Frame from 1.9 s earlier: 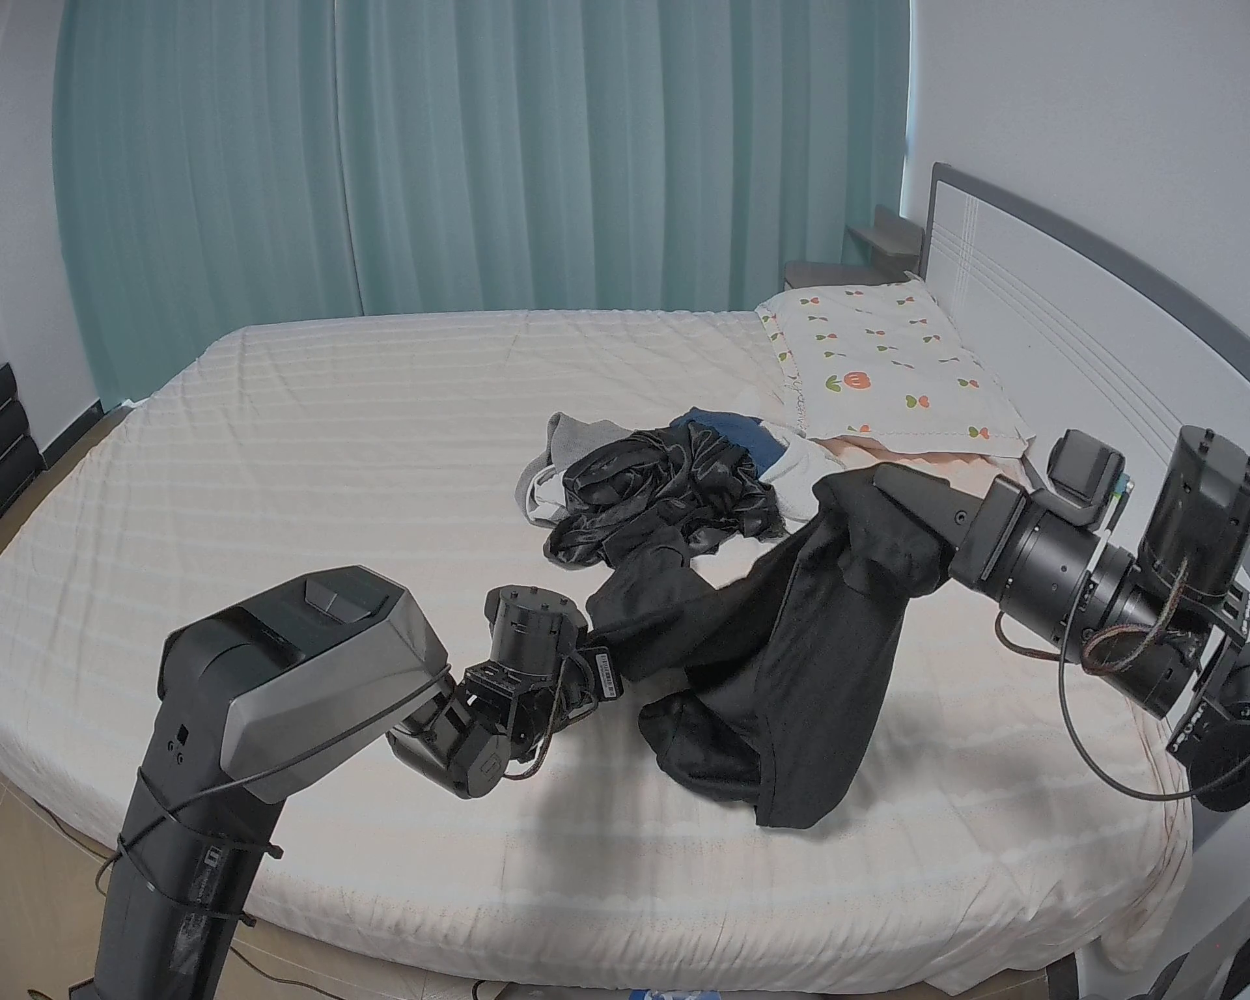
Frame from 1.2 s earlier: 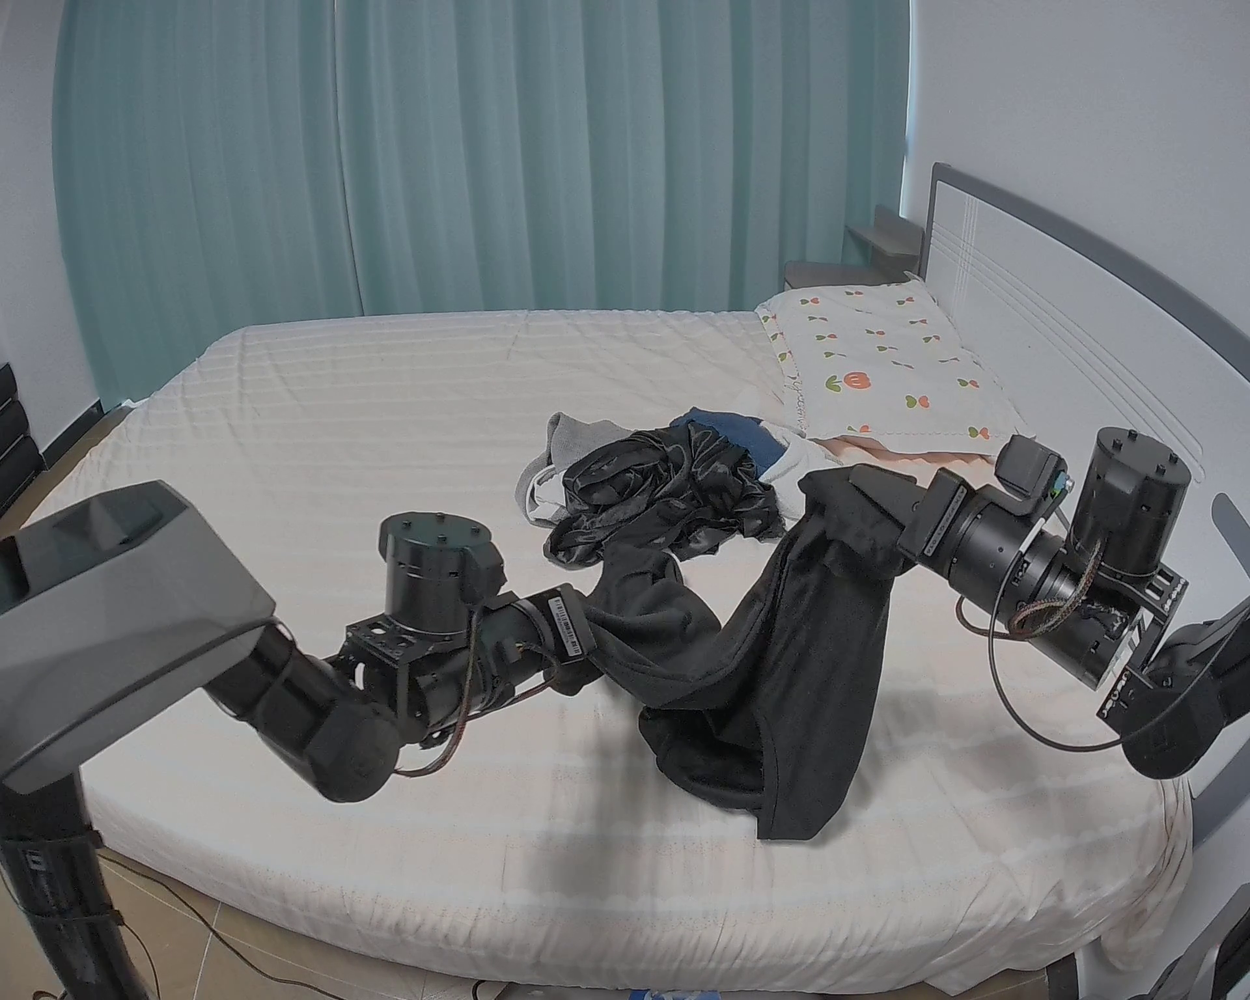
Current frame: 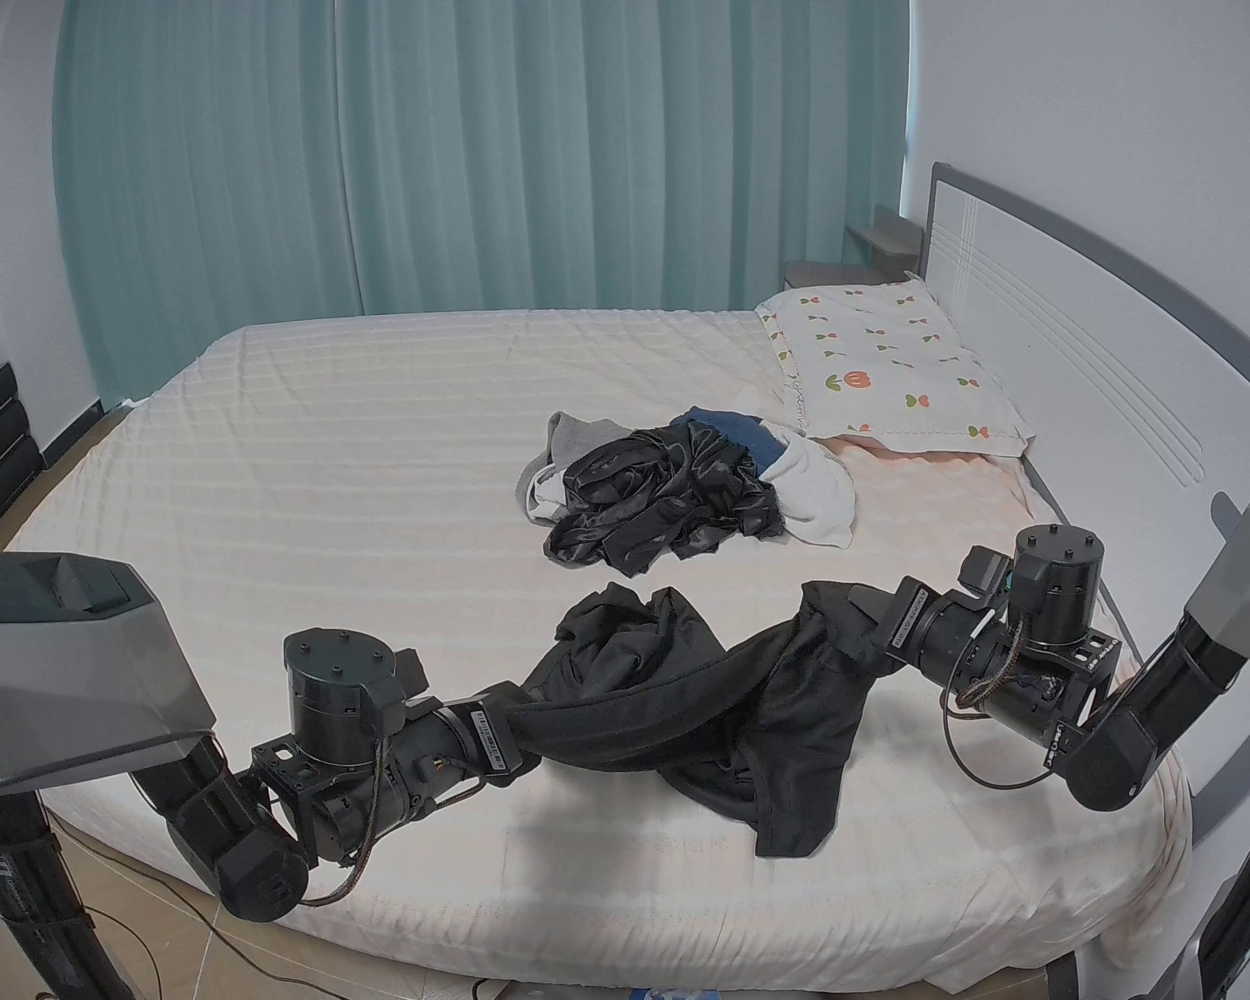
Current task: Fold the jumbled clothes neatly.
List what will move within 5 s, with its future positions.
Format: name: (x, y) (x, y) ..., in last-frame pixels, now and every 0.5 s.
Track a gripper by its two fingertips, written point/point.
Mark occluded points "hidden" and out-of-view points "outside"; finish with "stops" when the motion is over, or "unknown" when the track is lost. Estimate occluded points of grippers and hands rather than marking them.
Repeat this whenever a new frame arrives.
black T-shirt: (713, 703) (707, 694) (706, 687) (719, 687) (733, 687) (741, 693) (736, 694) (722, 686) (731, 685) (746, 687) (742, 607)
robot's left gripper: (510, 698)/(516, 697) (517, 699)/(524, 698) (502, 687)/(508, 686) (494, 667)/(501, 665) (478, 644)/(485, 642) (477, 647)/(483, 645) (453, 650)/(459, 648) (423, 636)/(430, 634) (426, 643)/(433, 641) (441, 671)/(448, 669) (412, 647)/(420, 645)
robot's right gripper: (860, 587)/(864, 590) (857, 596)/(861, 598) (856, 592)/(860, 594) (864, 577)/(869, 580) (868, 549)/(872, 552) (863, 540)/(868, 543) (849, 539)/(853, 542) (834, 515)/(839, 518) (866, 531)/(871, 533) (911, 560)/(916, 562) (1009, 439)/(1012, 444)

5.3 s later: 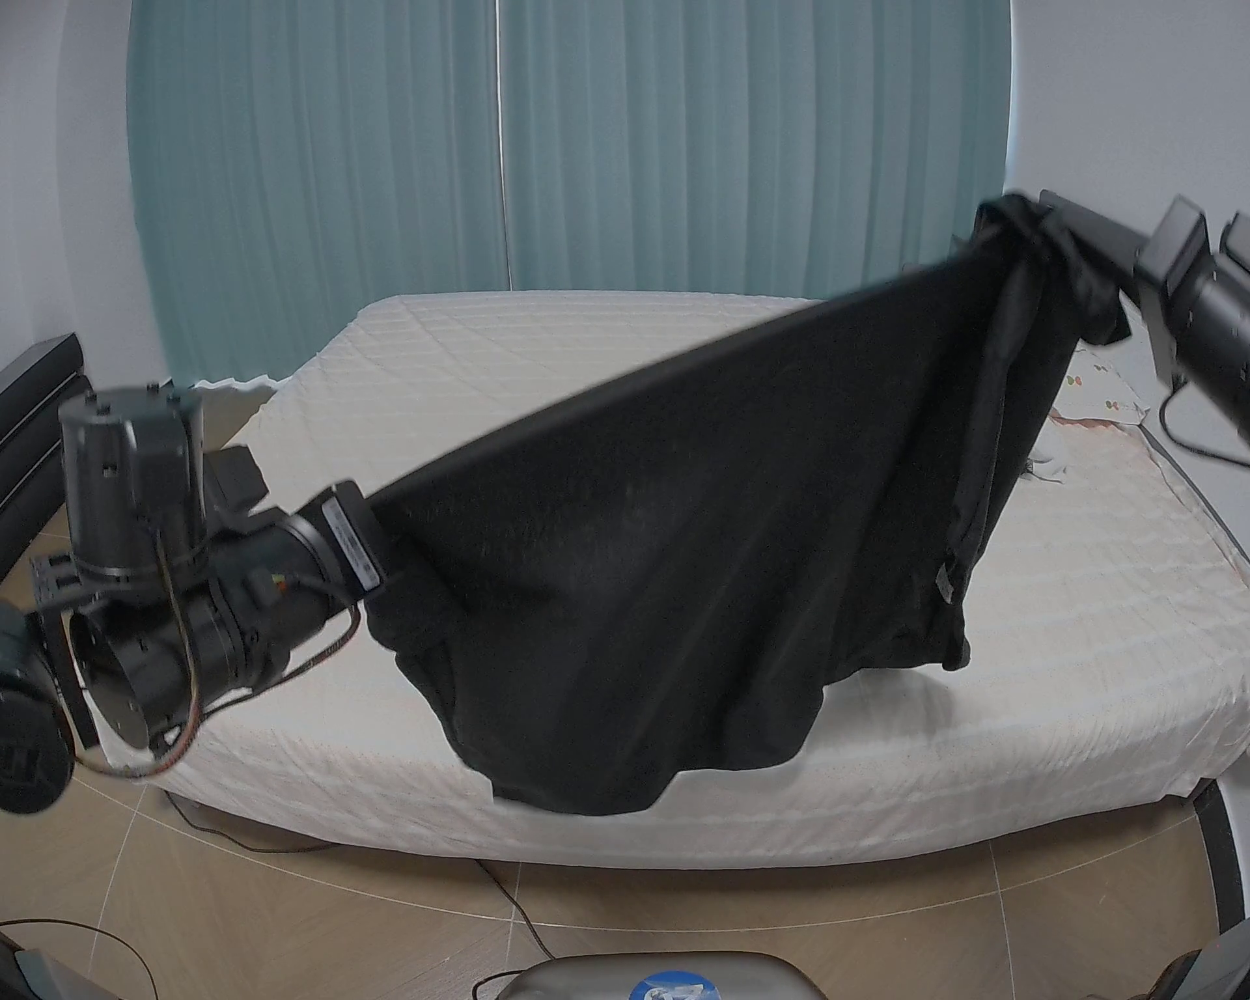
black T-shirt: (732, 527) (707, 566) (695, 602) (693, 629) (691, 672) (690, 688) (691, 695) (691, 695) (691, 705) (693, 746) (693, 748)
robot's left gripper: (386, 511)/(393, 506) (431, 447)/(437, 442) (489, 463)/(494, 459) (493, 485)/(505, 476) (449, 536)/(516, 491) (414, 577)/(484, 542) (435, 625)/(504, 578) (402, 657)/(473, 599) (408, 691)/(466, 611) (421, 706)/(477, 631) (432, 659)/(484, 591)
robot's right gripper: (1074, 184)/(1077, 192) (979, 219)/(984, 224) (925, 342)/(930, 345) (910, 401)/(916, 406) (870, 478)/(937, 508) (879, 559)/(947, 580) (887, 599)/(950, 629) (897, 591)/(949, 644) (898, 613)/(943, 674) (886, 630)/(932, 688) (879, 640)/(926, 697)

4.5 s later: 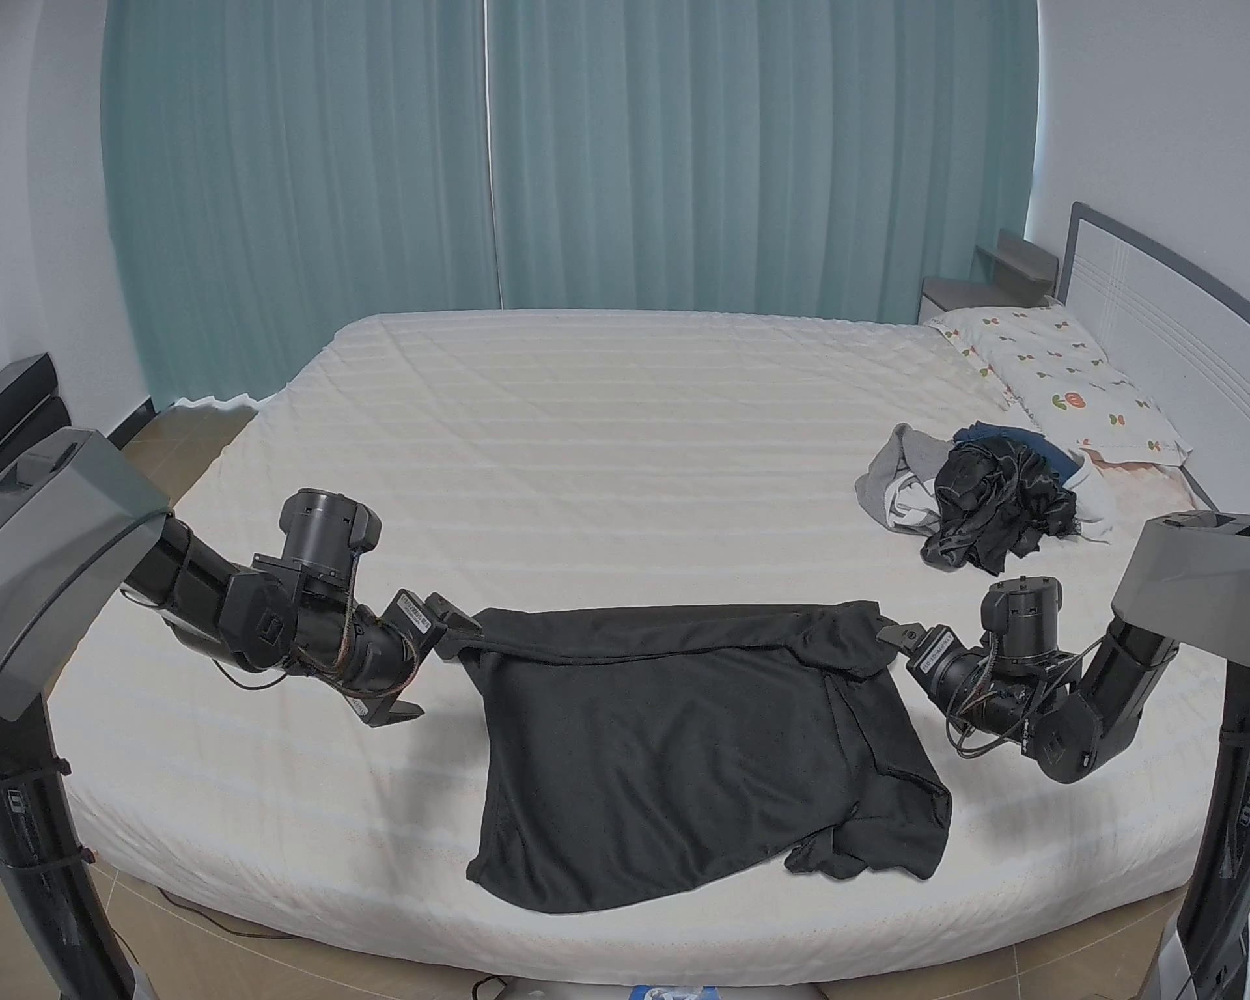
black T-shirt: (693, 746) (693, 748) (693, 749) (693, 749) (693, 748) (692, 730) (689, 707) (689, 707) (691, 723) stops
robot's left gripper: (421, 706)/(477, 631) (432, 659)/(484, 591) (438, 656)/(486, 604) (454, 622)/(457, 618) (450, 625)/(452, 621) (432, 607)/(436, 603) (437, 532)/(440, 529) (446, 556)/(454, 546) (417, 608)/(469, 554) (407, 650)/(460, 591) (408, 756)/(468, 695)
robot's right gripper: (886, 630)/(932, 688) (879, 640)/(926, 697) (878, 641)/(926, 698) (853, 627)/(909, 675) (855, 617)/(876, 630) (898, 553)/(902, 556) (909, 484)/(913, 488) (898, 529)/(915, 542) (882, 565)/(941, 600) (899, 610)/(962, 643) (920, 688)/(979, 729)

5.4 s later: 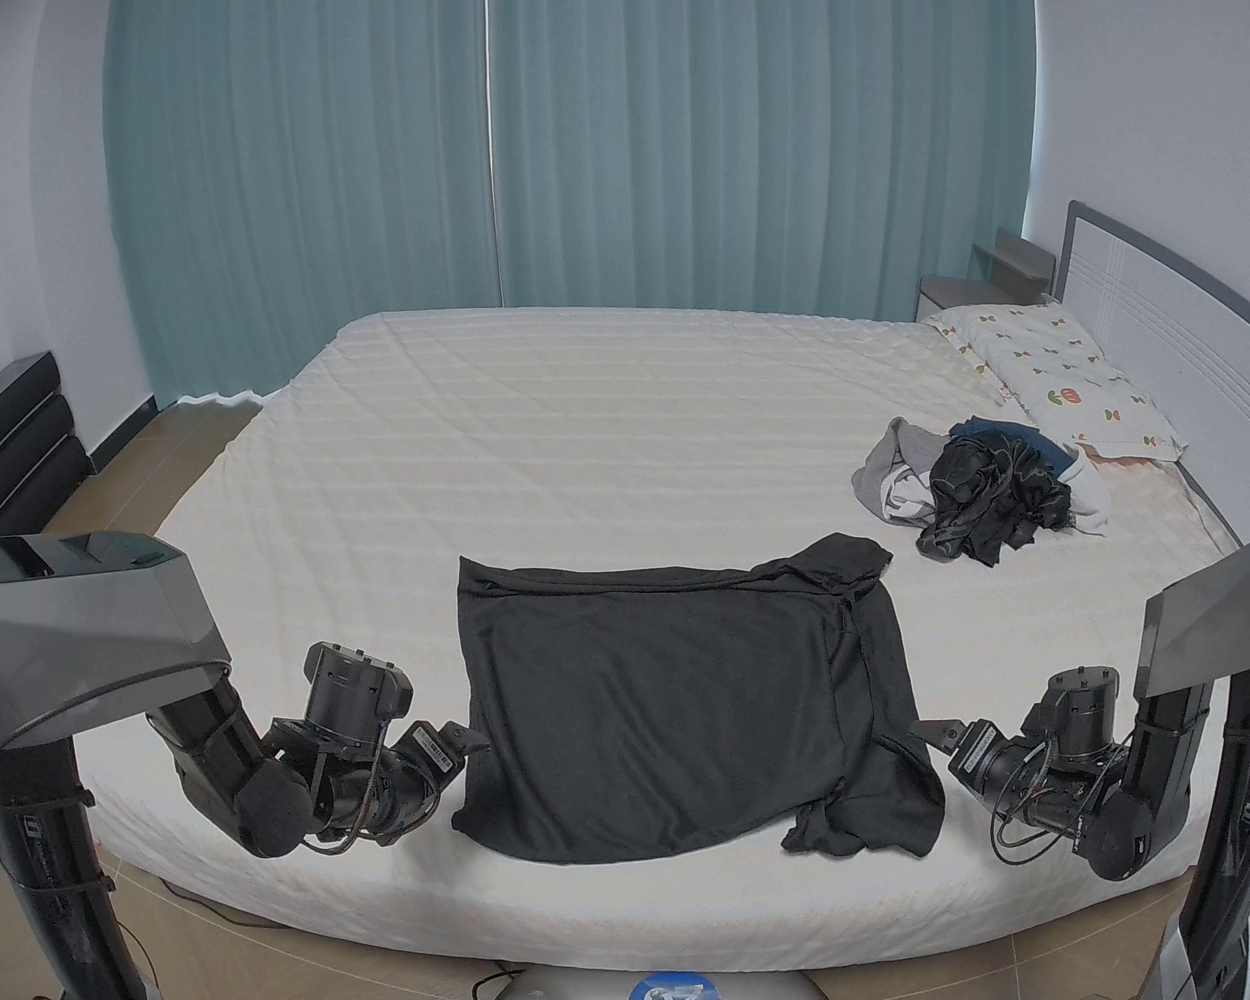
black T-shirt: (689, 703) (687, 673) (687, 666) (687, 664) (685, 662) (684, 661) (684, 659) (680, 652) (675, 644) stops
robot's left gripper: (424, 809)/(485, 744) (443, 801)/(506, 738) (446, 794)/(514, 738) (479, 784)/(493, 774) (441, 809)/(445, 806) (393, 780)/(396, 777) (382, 758)/(385, 755) (371, 736)/(373, 732) stops
robot's right gripper: (918, 723)/(964, 772) (910, 766)/(957, 814) (907, 762)/(954, 809) (900, 769)/(949, 814) (899, 771)/(948, 816) (896, 735)/(943, 780) (926, 712)/(928, 714) (916, 651)/(919, 654) (888, 614)/(891, 617) (864, 620)/(914, 662) (872, 681)/(928, 700)

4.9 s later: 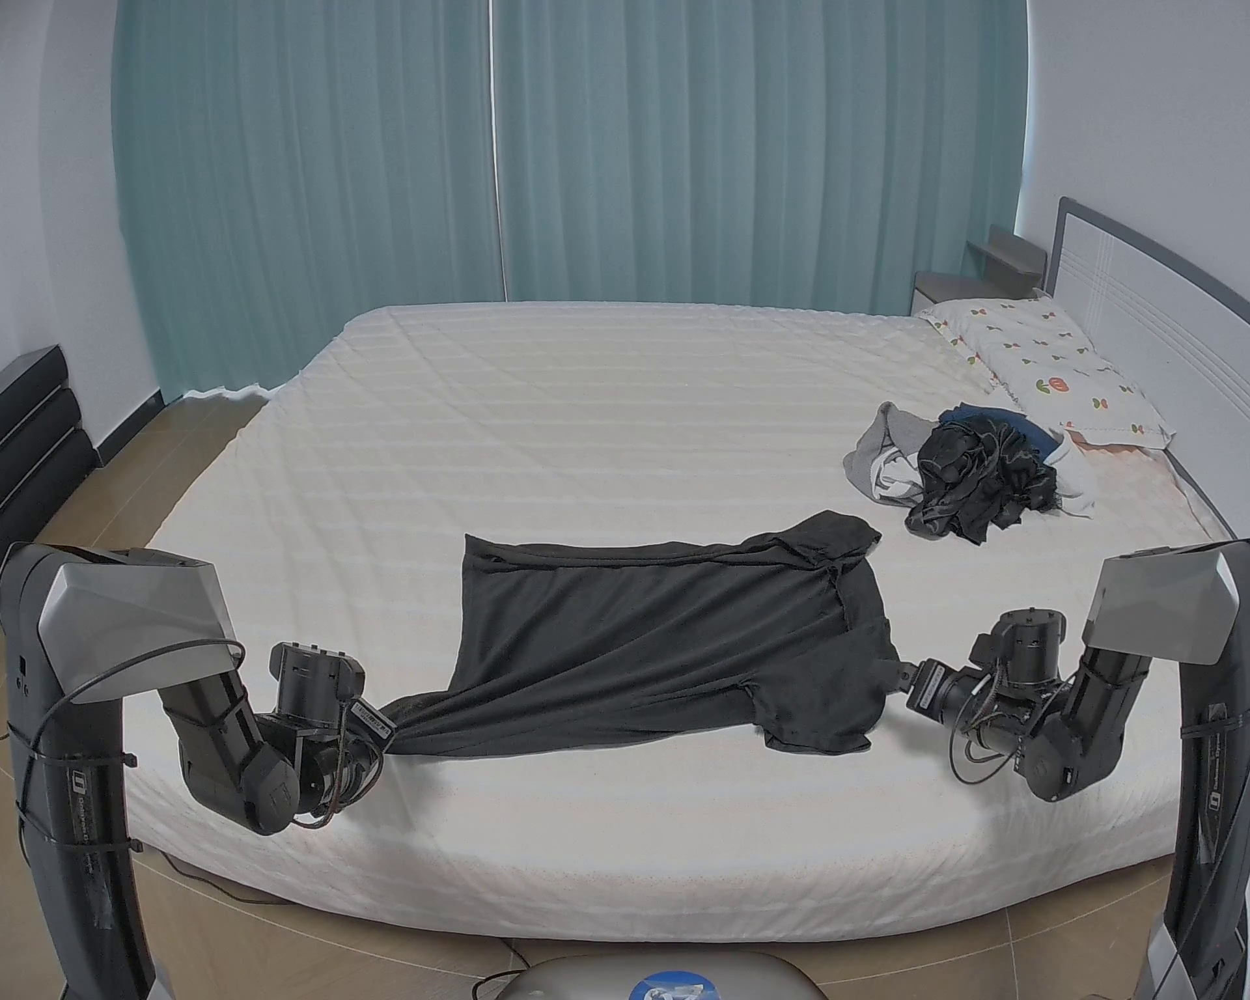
black T-shirt: (674, 643) (674, 643) (674, 643) (680, 661) (684, 681) (685, 698) (685, 702) (685, 703) (685, 703) (685, 717) (685, 735)
robot's left gripper: (370, 743)/(373, 739) (371, 743)/(373, 739) (371, 745)/(374, 741) (370, 750)/(373, 747) (382, 810)/(386, 808) (403, 859)/(408, 857) (373, 871)/(435, 849) (347, 848)/(428, 816) (355, 832)/(430, 794) (348, 810)/(419, 768) (350, 818)/(418, 775)
robot's right gripper: (877, 664)/(932, 690) (835, 701)/(894, 715) (863, 704)/(866, 705) (911, 742)/(914, 743) (950, 785)/(953, 786) (954, 819)/(957, 819) (952, 816)/(956, 816) (958, 804)/(981, 806) (948, 761)/(1006, 772) (888, 709)/(949, 737) (820, 679)/(878, 729)

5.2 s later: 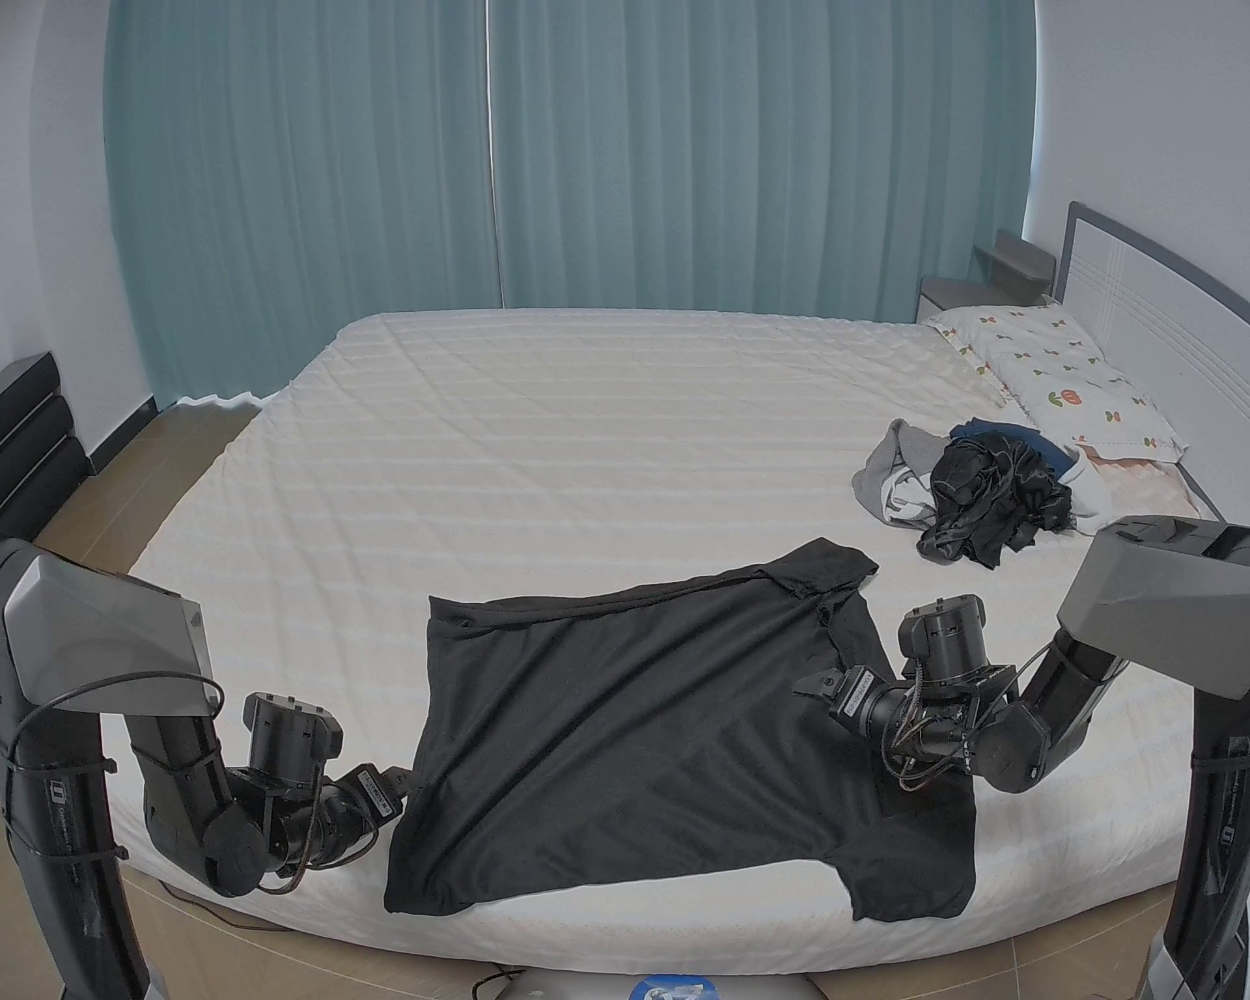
robot's right gripper: (804, 679)/(864, 728) (831, 661)/(888, 706) (911, 622)/(961, 669) (865, 660)/(929, 687) (837, 671)/(911, 676) (848, 674)/(896, 672) (896, 653)/(900, 653) (923, 649)/(927, 649) (899, 644)/(961, 663) (909, 707)/(975, 702) (928, 729)/(946, 726)

